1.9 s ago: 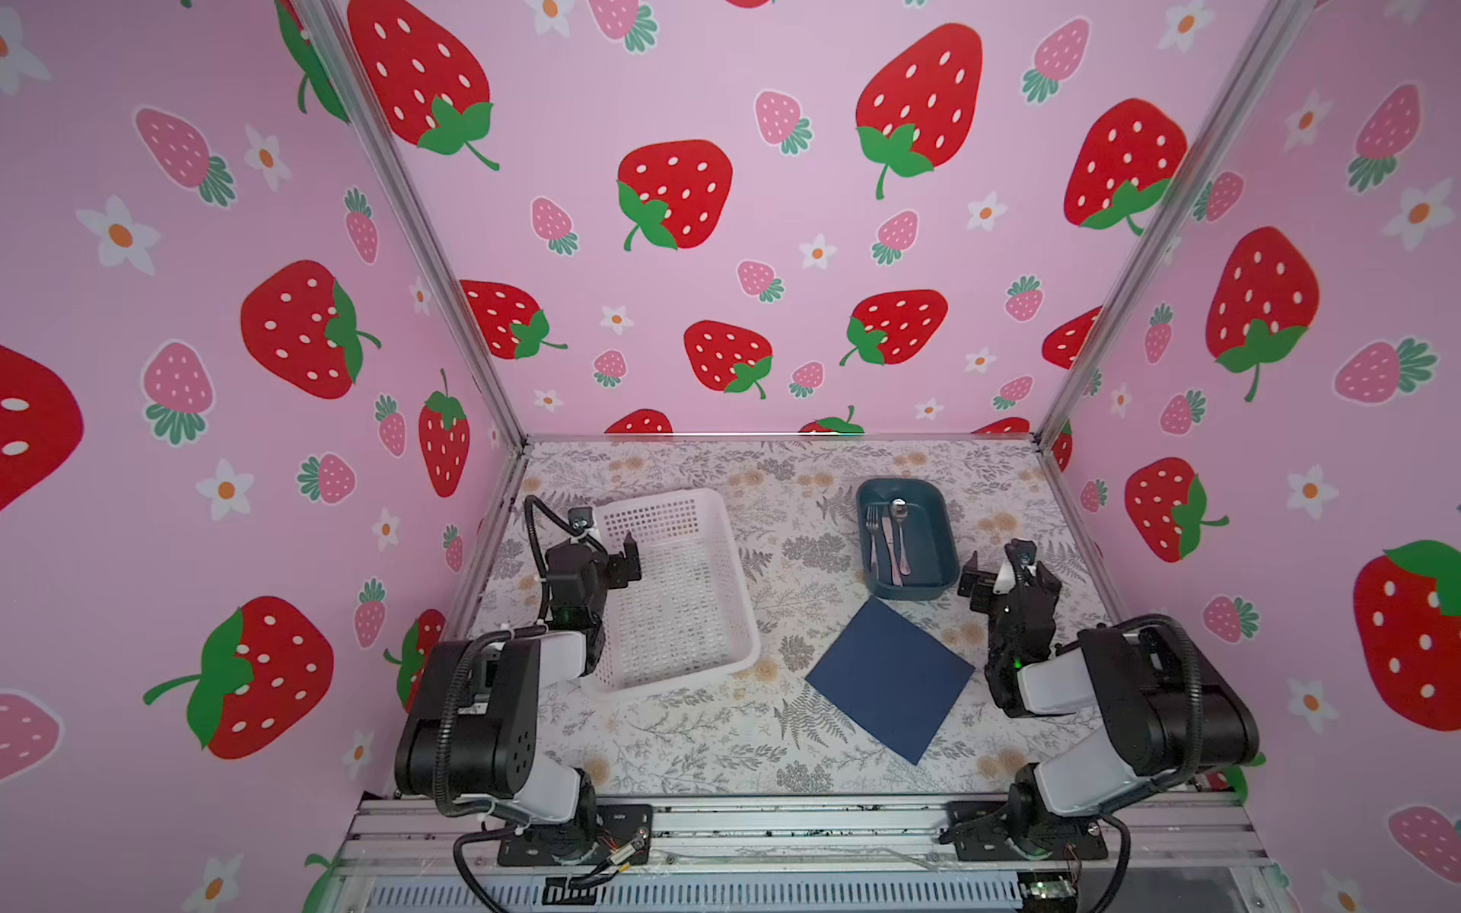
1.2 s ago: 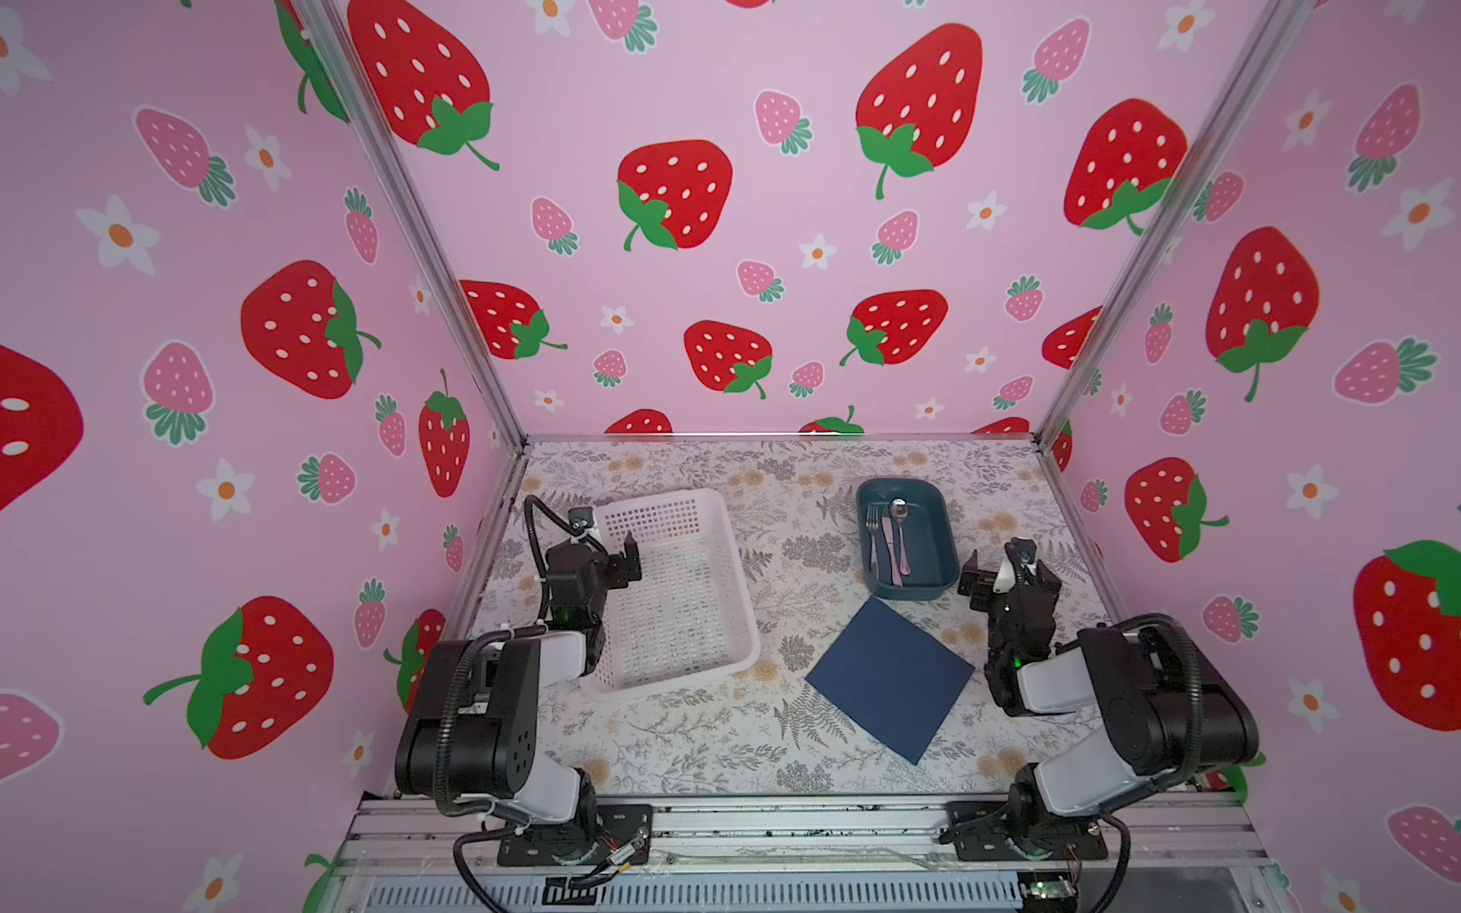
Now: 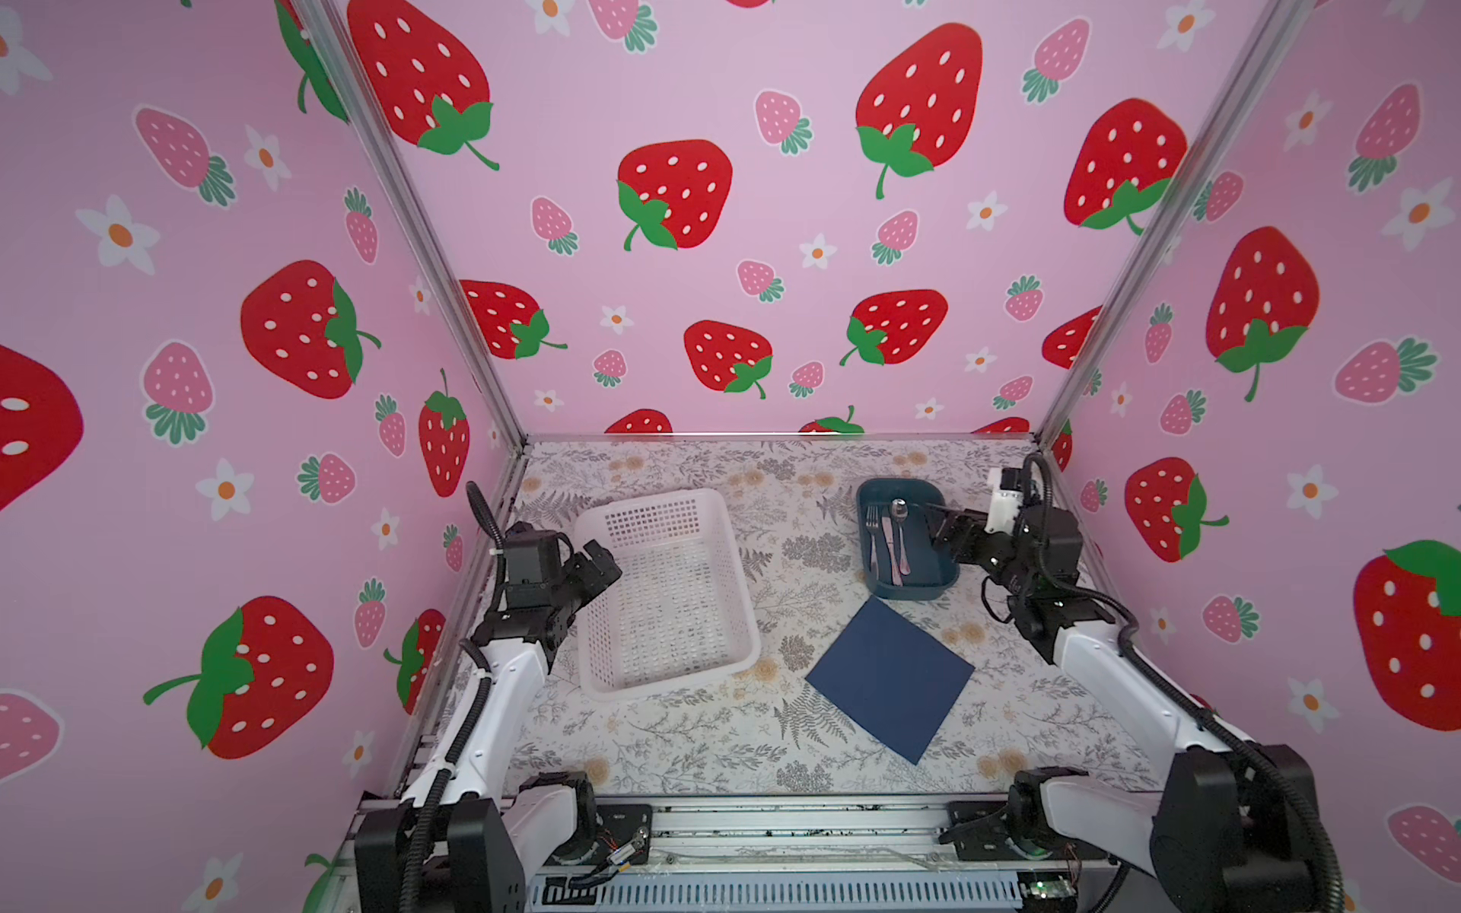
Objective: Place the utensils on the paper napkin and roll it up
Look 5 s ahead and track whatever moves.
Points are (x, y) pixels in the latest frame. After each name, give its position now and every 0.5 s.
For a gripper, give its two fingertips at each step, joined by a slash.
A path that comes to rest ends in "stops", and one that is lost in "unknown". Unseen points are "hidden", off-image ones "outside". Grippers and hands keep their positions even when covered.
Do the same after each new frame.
white plastic basket: (664, 591) (673, 587) (701, 548) (685, 535) (673, 525) stops
dark blue paper napkin: (890, 678) (890, 678) (890, 678) (890, 678) (890, 678) (890, 678) (842, 672) (801, 666) stops
left gripper: (593, 541)/(621, 573) (610, 550)/(635, 575) (648, 482)/(671, 504) (624, 466)/(646, 493) (641, 500)/(657, 531) (691, 572)/(699, 603) (690, 584)/(695, 614) (695, 598)/(700, 628) (712, 631)/(718, 661) stops
right gripper: (931, 539)/(945, 511) (801, 593)/(806, 568) (765, 612)/(769, 589) (718, 605)/(725, 583) (746, 611)/(751, 589) (848, 653)/(850, 627) (819, 674)/(823, 646) (786, 660)/(791, 633) (811, 663)/(815, 634) (821, 666)/(826, 638) (826, 642)/(832, 615)

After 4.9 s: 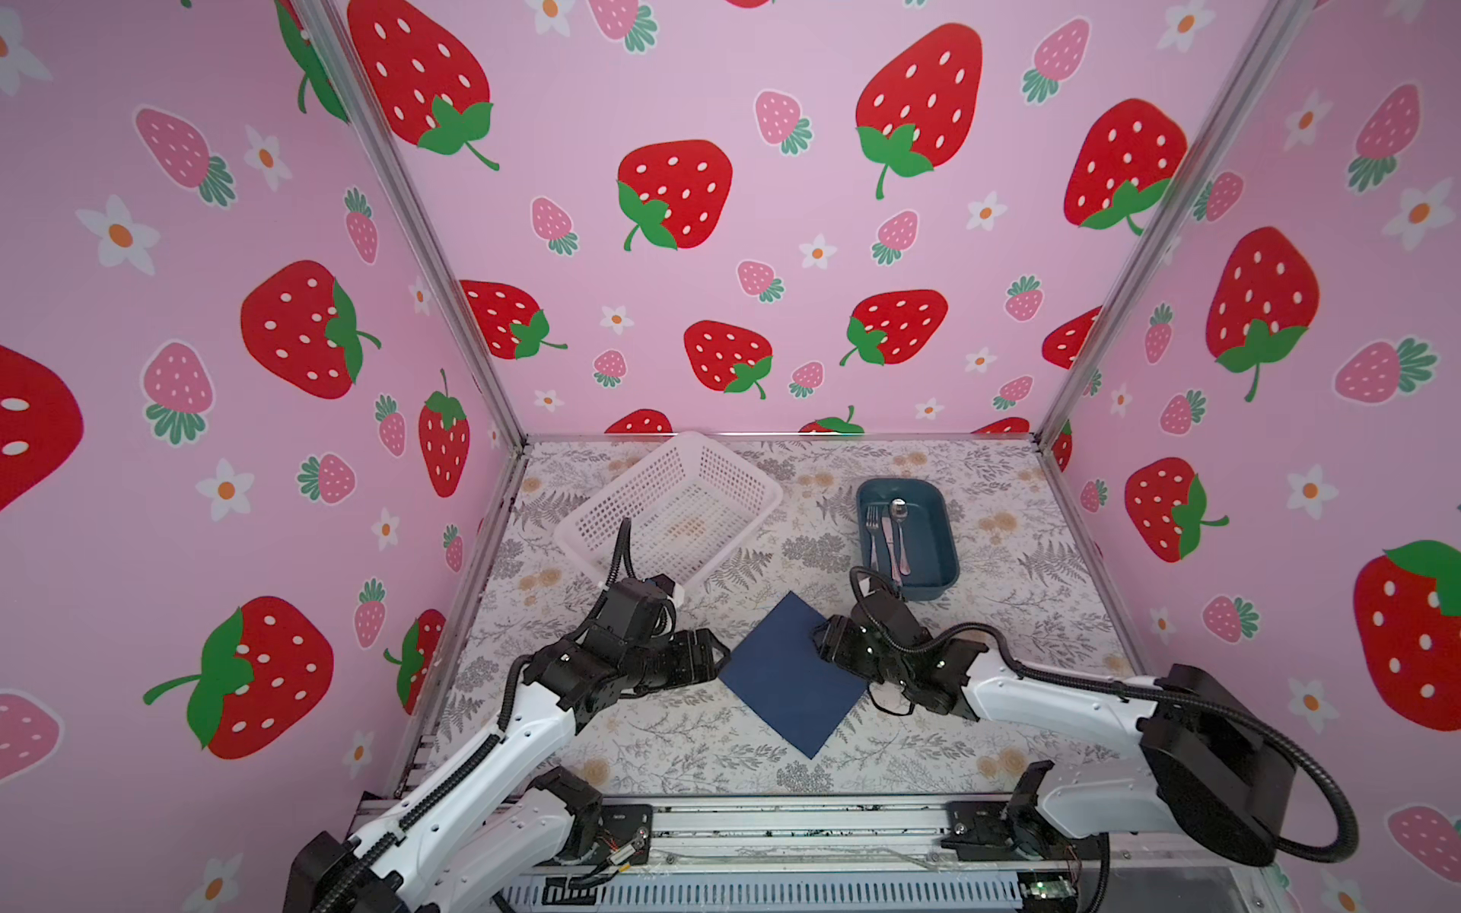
teal plastic tray: (906, 536) (906, 536) (906, 536) (915, 562) stops
metal spoon: (902, 536) (902, 536) (902, 536) (909, 556) (913, 565) (913, 568) (913, 568) (915, 568) (917, 568) (919, 563) (925, 545)
metal fork: (874, 543) (874, 543) (874, 543) (882, 565) stops
metal knife: (890, 550) (890, 550) (890, 550) (899, 574) stops
left gripper: (719, 637)/(721, 669) (688, 609)/(690, 652) (676, 607)/(676, 656) (688, 611)/(687, 661) (694, 612)/(691, 662) (699, 599)/(701, 647) (706, 601)/(707, 651) (753, 584)/(757, 627) (777, 580)/(780, 622) stops
right gripper: (817, 653)/(824, 625) (863, 599)/(865, 573) (886, 576)/(886, 552) (912, 608)/(912, 583) (920, 594)/(923, 573) (909, 558)/(925, 554) (903, 554)/(923, 554) (904, 555)/(920, 555) (907, 555)/(920, 555) (912, 549)/(921, 549) (917, 531)/(926, 531)

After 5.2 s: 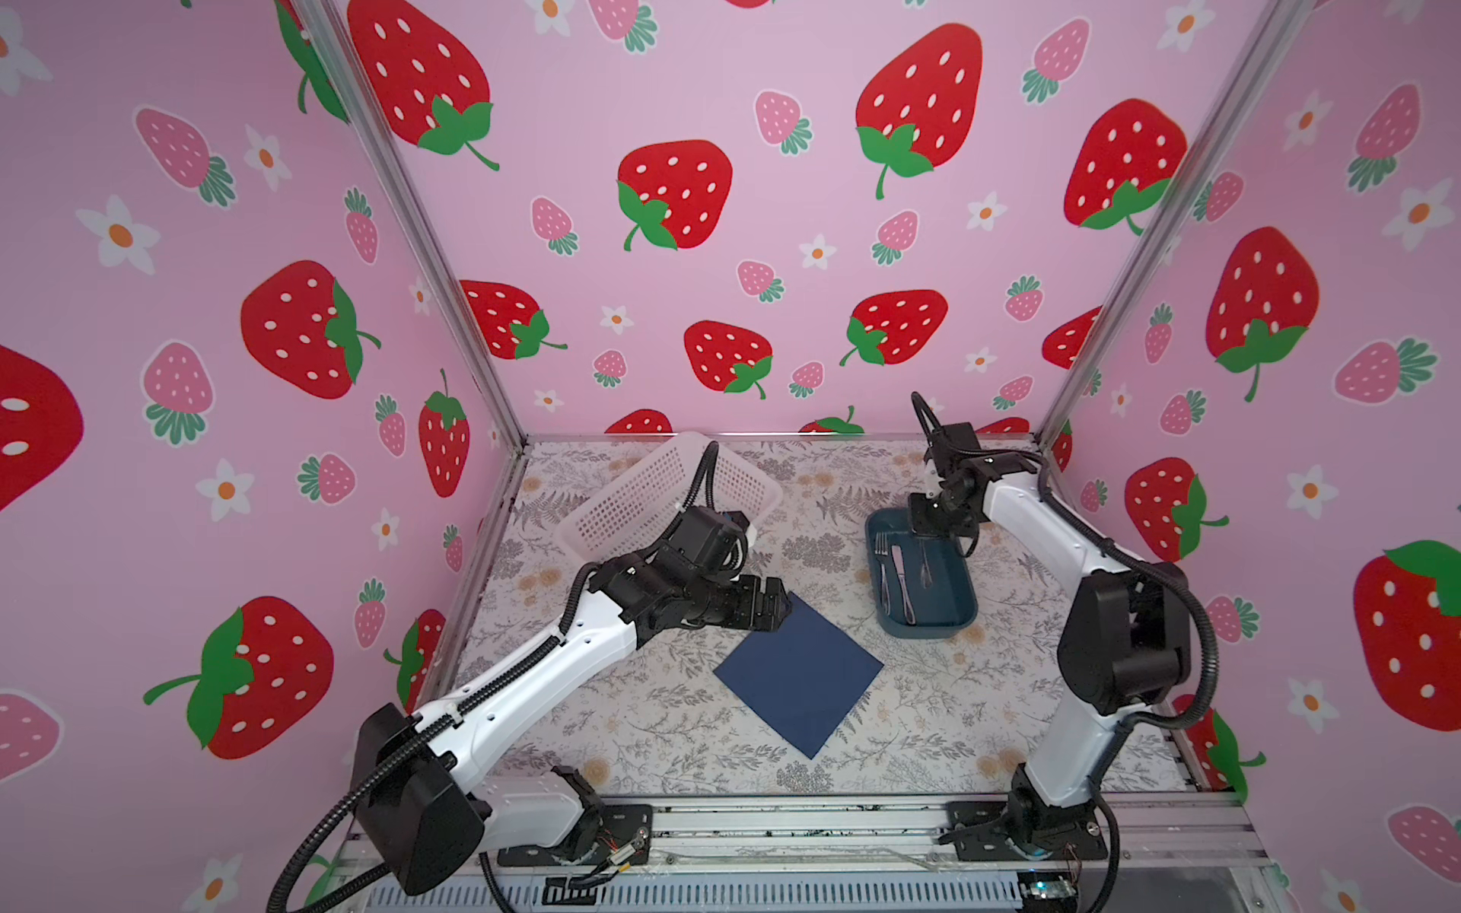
metal spoon: (925, 543) (880, 573) (820, 619) (788, 648) (781, 656) stops
left gripper: (783, 580)/(785, 625) (767, 588)/(767, 635) (744, 597)/(745, 645) (723, 600)/(725, 648) (714, 600)/(716, 648) (712, 600)/(715, 648) (714, 601)/(717, 649) (719, 602)/(722, 650) (736, 594)/(739, 639) (765, 580)/(770, 621) (799, 570)/(805, 609)
right gripper: (918, 530)/(927, 530) (875, 561)/(884, 561) (816, 606)/(825, 606) (784, 635)/(793, 635) (777, 640)/(786, 640) (773, 643)/(785, 643) (772, 642)/(788, 643) (772, 638)/(789, 640) (834, 613)/(851, 616) (912, 579)/(929, 582) (891, 570)/(909, 572)

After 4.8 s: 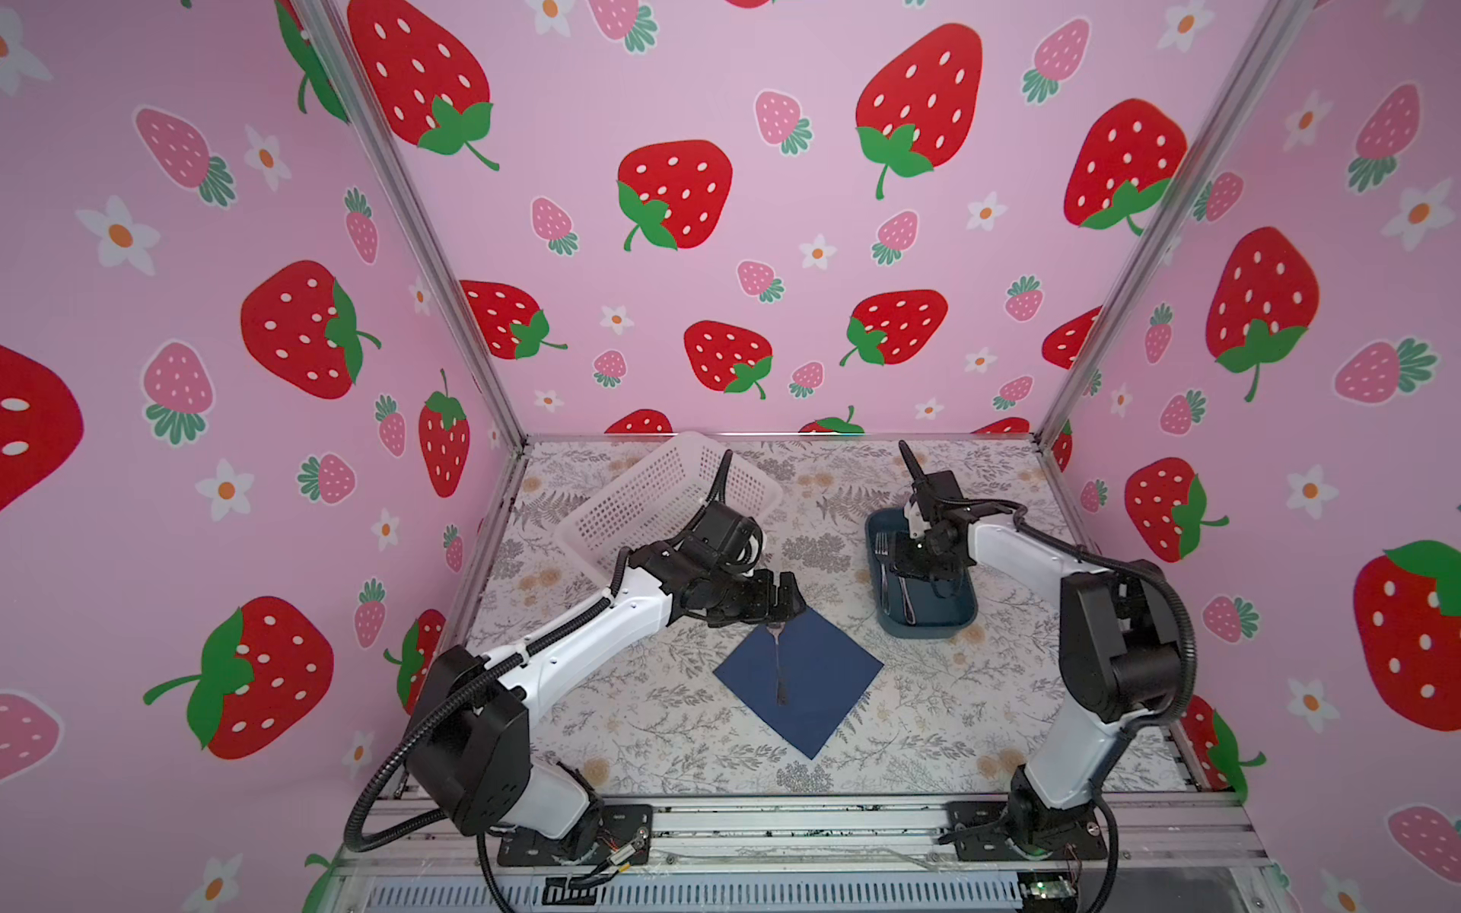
metal fork: (886, 573) (886, 573) (892, 575) (901, 577) (902, 577) (902, 577) (903, 576) (907, 571) (907, 564) (872, 573) (831, 607)
right gripper: (895, 571)/(913, 573) (883, 569)/(901, 571) (885, 572)/(901, 573) (894, 575)/(904, 575) (895, 574)/(904, 574) (895, 574)/(904, 574) (897, 573)/(906, 573) (901, 566)/(910, 566) (902, 561)/(911, 561) (868, 571)/(877, 571) (826, 601)/(836, 601)

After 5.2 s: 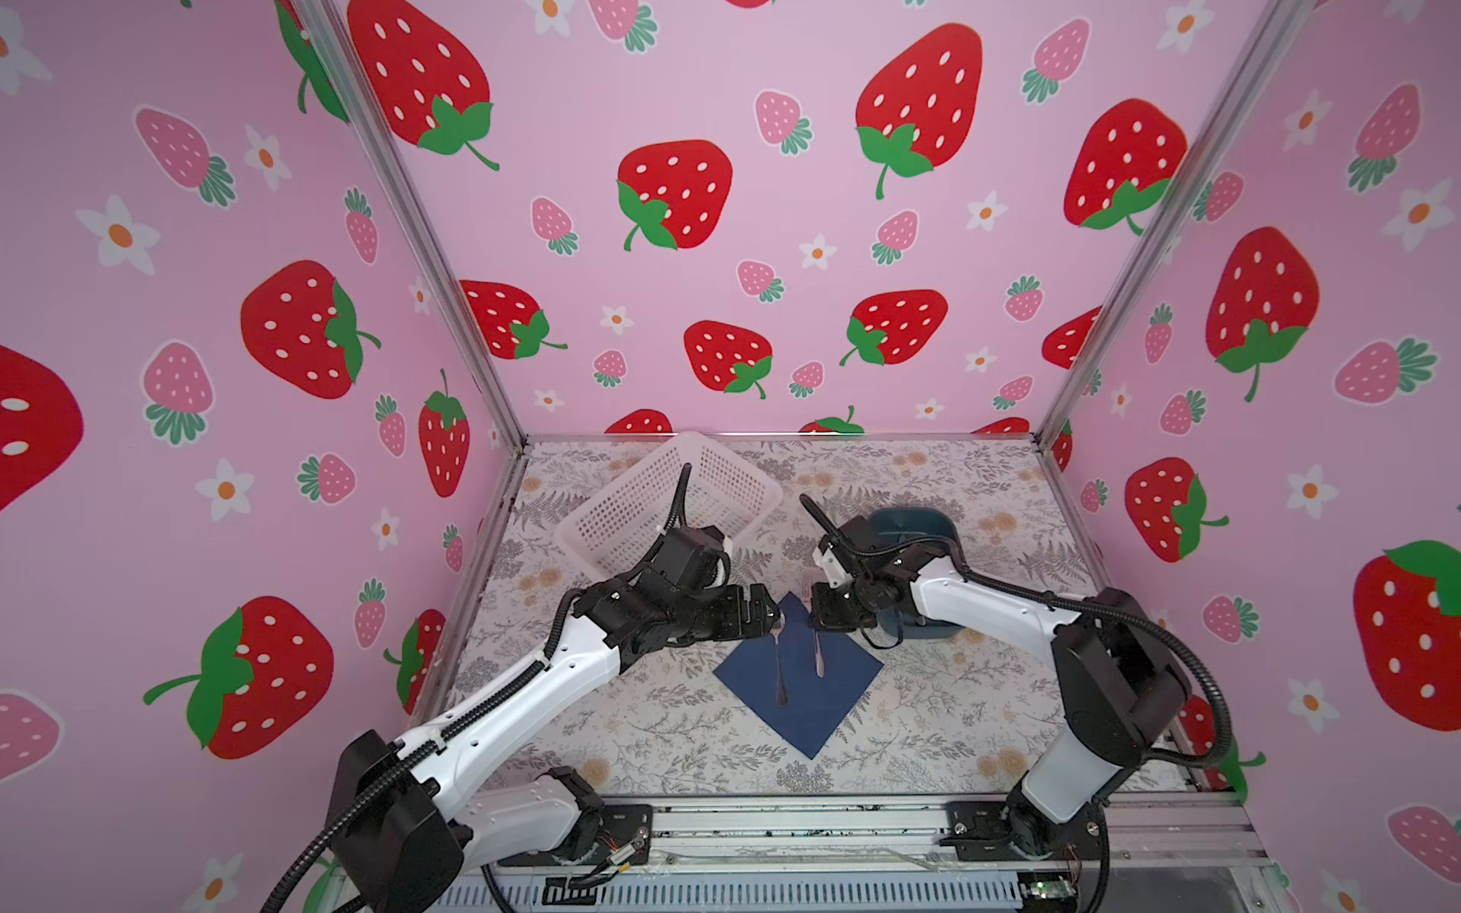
metal fork: (817, 632) (805, 651) stops
left gripper: (767, 587)/(774, 630) (757, 591)/(764, 637) (756, 591)/(762, 637) (754, 591)/(761, 637) (755, 592)/(762, 638) (757, 593)/(764, 639) (758, 595)/(765, 639) (764, 596)/(770, 638) (775, 596)/(780, 637) (804, 585)/(812, 624) (823, 574)/(832, 612)
right gripper: (813, 623)/(822, 623) (800, 644)/(809, 644) (796, 645)/(805, 645) (791, 646)/(800, 646) (790, 646)/(800, 646) (790, 646)/(801, 646) (792, 646)/(806, 647) (828, 626)/(844, 628) (891, 589)/(907, 591) (906, 583)/(923, 584) (902, 580)/(920, 580)

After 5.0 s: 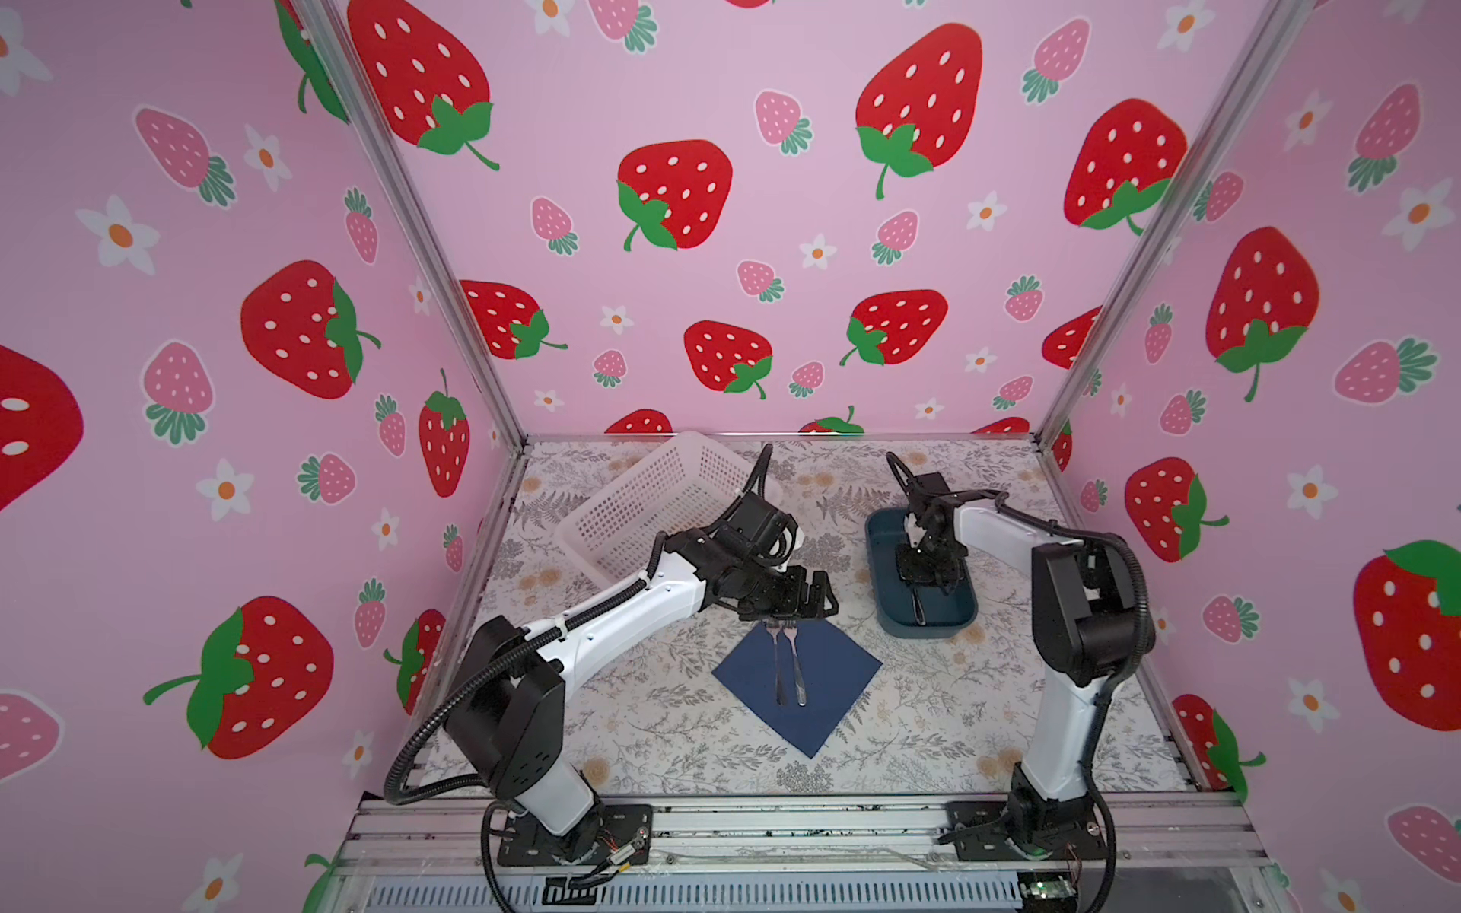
metal knife: (911, 582) (911, 582) (911, 582) (913, 582) (914, 582) (915, 581) (913, 576) (913, 570) (908, 545) (880, 550) (851, 580)
right gripper: (902, 580)/(920, 580) (902, 575)/(920, 575) (902, 575)/(918, 575) (907, 580)/(918, 580) (909, 580)/(918, 580) (909, 579)/(918, 579) (909, 576)/(918, 576) (907, 568)/(916, 568) (903, 546)/(912, 546) (876, 557)/(885, 557) (847, 589)/(856, 589)

